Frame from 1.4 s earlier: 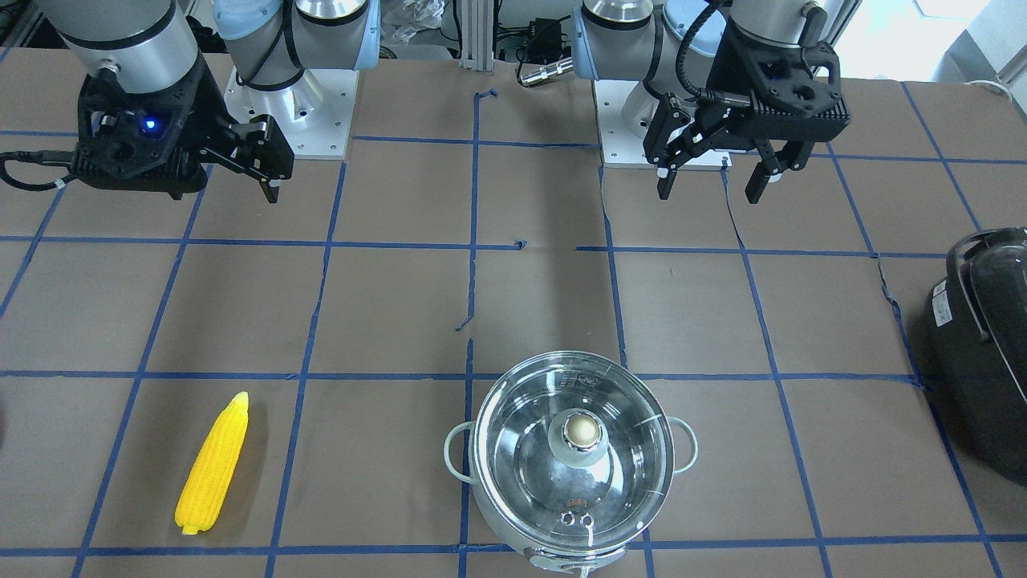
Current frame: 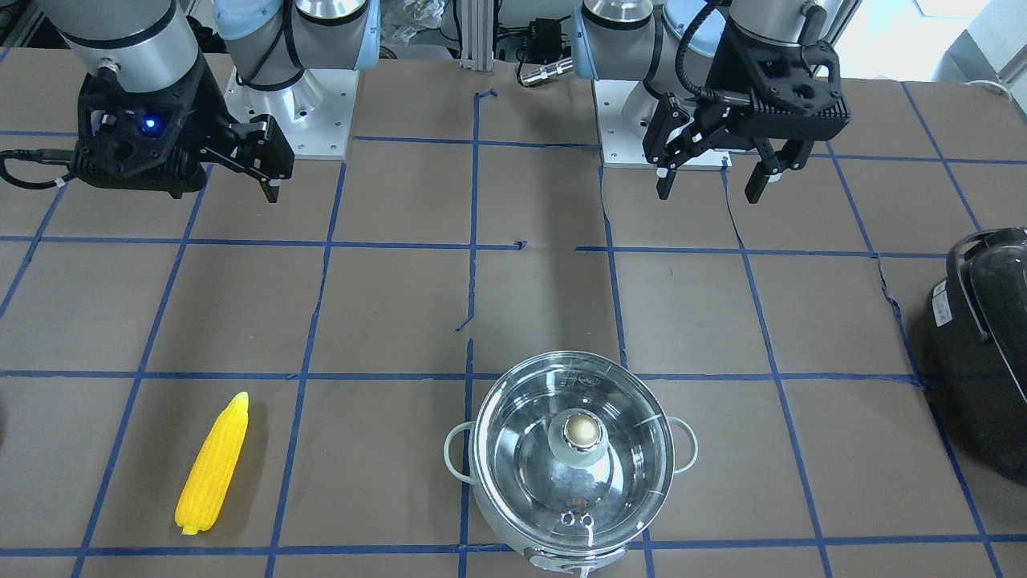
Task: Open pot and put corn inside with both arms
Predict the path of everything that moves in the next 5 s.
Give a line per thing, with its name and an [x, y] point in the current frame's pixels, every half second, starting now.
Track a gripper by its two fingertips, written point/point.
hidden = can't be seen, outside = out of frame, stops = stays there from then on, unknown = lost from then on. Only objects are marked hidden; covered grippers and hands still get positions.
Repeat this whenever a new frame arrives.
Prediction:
yellow corn cob: [213, 464] [213, 464] [213, 464] [213, 464] [213, 464] [213, 464] [213, 464] [213, 464] [213, 464] [280, 463] [351, 462]
glass pot lid with knob: [573, 445] [573, 445] [573, 445] [573, 445] [573, 445] [573, 445] [573, 445] [573, 445] [571, 445] [651, 431] [736, 416]
robot's left gripper: [745, 200]/[664, 196] [746, 200]/[666, 197] [749, 200]/[668, 197] [751, 201]/[670, 198] [783, 235]/[696, 239] [706, 351]/[620, 358] [630, 432]/[551, 437] [613, 435]/[540, 440] [597, 436]/[550, 439] [620, 433]/[580, 437] [792, 414]/[752, 416]
robot's right gripper: [273, 197]/[186, 194] [274, 197]/[187, 194] [274, 197]/[187, 194] [271, 199]/[184, 195] [246, 229]/[156, 222] [210, 321]/[127, 310] [230, 421]/[160, 407] [248, 452]/[183, 440] [253, 464]/[192, 452] [236, 468]/[202, 462] [229, 485]/[196, 479]

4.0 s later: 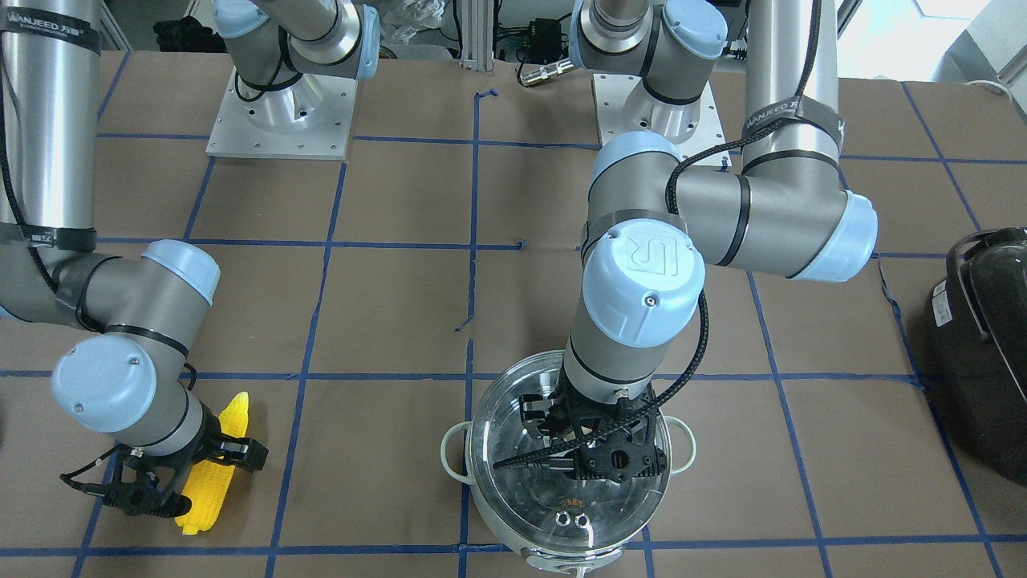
yellow corn cob: [213, 464] [284, 463] [355, 462] [426, 461] [500, 455] [575, 448] [572, 458] stops
glass pot lid with knob: [571, 445] [656, 430] [740, 415] [825, 401] [813, 391] [796, 382] [791, 384] stops
robot's left gripper: [596, 436]/[551, 439] [624, 433]/[584, 436] [801, 412]/[761, 415] [853, 392]/[819, 392] [833, 377]/[802, 377] [817, 374]/[787, 374] [814, 375]/[785, 375] [819, 374]/[781, 374] [852, 366]/[794, 366] [847, 317]/[775, 321] [768, 239]/[685, 242]
robot's right gripper: [253, 464]/[192, 453] [234, 469]/[203, 463] [233, 484]/[200, 479] [423, 447]/[390, 448] [562, 430]/[536, 434] [583, 438]/[549, 448] [597, 423]/[528, 444] [457, 377]/[371, 385] [301, 274]/[218, 271] [276, 213]/[194, 211] [264, 195]/[179, 194]

